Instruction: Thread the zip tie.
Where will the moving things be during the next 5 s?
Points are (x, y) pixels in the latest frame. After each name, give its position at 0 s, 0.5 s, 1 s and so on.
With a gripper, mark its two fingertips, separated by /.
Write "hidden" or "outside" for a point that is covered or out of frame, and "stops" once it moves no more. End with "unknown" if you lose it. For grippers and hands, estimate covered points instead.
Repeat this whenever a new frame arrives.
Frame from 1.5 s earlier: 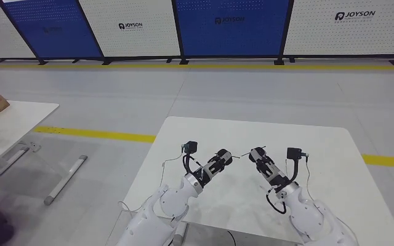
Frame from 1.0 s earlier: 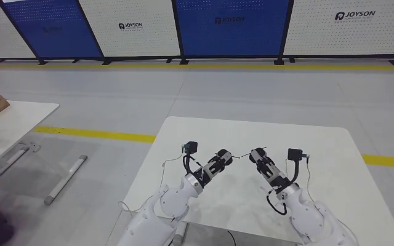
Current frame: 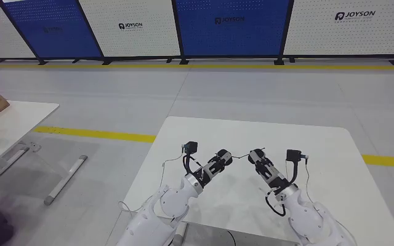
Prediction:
robot's right gripper: (250, 151)/(250, 151) (248, 152)/(248, 152) (246, 151)/(247, 151) (243, 150)/(243, 150) (242, 152)/(242, 152) (244, 152)/(244, 152) (243, 151)/(245, 152) (242, 152)/(242, 152) (241, 152)/(241, 152) (238, 153)/(242, 154) (238, 153)/(242, 154)

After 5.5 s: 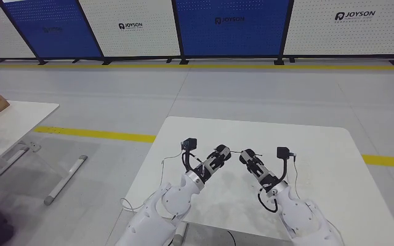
robot's left gripper: (229, 147)/(229, 147) (230, 148)/(230, 148) (225, 150)/(237, 148) (233, 148)/(234, 148) (234, 148)/(234, 148) (234, 148)/(234, 148) (231, 146)/(232, 146) (232, 147)/(232, 147) (234, 148)/(234, 148) stops

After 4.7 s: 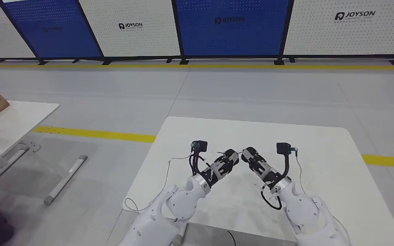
black zip tie: (229, 153) (227, 152) (225, 150) (225, 150) (225, 150) (226, 149) (226, 150) (224, 147) (223, 144) (226, 144) (228, 146)
black zip tie: (245, 153) (245, 152) (245, 151) (245, 151) (244, 151) (245, 149) (245, 149) (244, 145) (244, 139) (246, 141) (248, 142)
robot's left gripper: (238, 152)/(238, 152) (231, 147)/(231, 147) (231, 147)/(231, 147) (233, 148)/(233, 148) (232, 148)/(233, 148) (223, 149)/(236, 146) (229, 147)/(230, 147) (227, 143)/(227, 143) (226, 139)/(226, 139) (233, 145)/(233, 145) (230, 142)/(230, 141)
robot's right gripper: (242, 150)/(242, 150) (241, 150)/(244, 151) (239, 151)/(250, 152) (243, 151)/(243, 151) (243, 150)/(243, 150) (245, 149)/(246, 149) (245, 148)/(246, 148) (244, 148)/(247, 148) (241, 152)/(260, 157) (237, 156)/(259, 157) (237, 155)/(255, 159)

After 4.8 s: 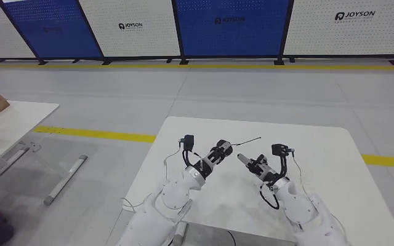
black zip tie: (227, 145) (230, 148) (232, 150) (234, 152) (234, 152) (233, 153) (233, 153) (232, 153) (227, 150) (222, 149) (211, 142)
black zip tie: (247, 141) (249, 144) (252, 147) (251, 149) (246, 151) (241, 152) (237, 153) (234, 153) (230, 151) (225, 151) (213, 142)
robot's left gripper: (230, 142)/(230, 141) (231, 143)/(231, 143) (233, 145)/(233, 145) (237, 150)/(237, 150) (237, 149)/(237, 149) (237, 149)/(238, 149) (238, 149)/(238, 149) (235, 148)/(235, 148) (231, 144)/(231, 144) (225, 143)/(225, 143) (212, 135)/(212, 135)
robot's right gripper: (238, 155)/(256, 159) (238, 153)/(249, 155) (238, 153)/(244, 154) (239, 152)/(243, 153) (241, 153)/(241, 153) (238, 155)/(238, 155) (238, 156)/(238, 156) (238, 155)/(238, 155) (257, 147)/(266, 152) (287, 146)/(286, 154) (314, 140)/(301, 151)

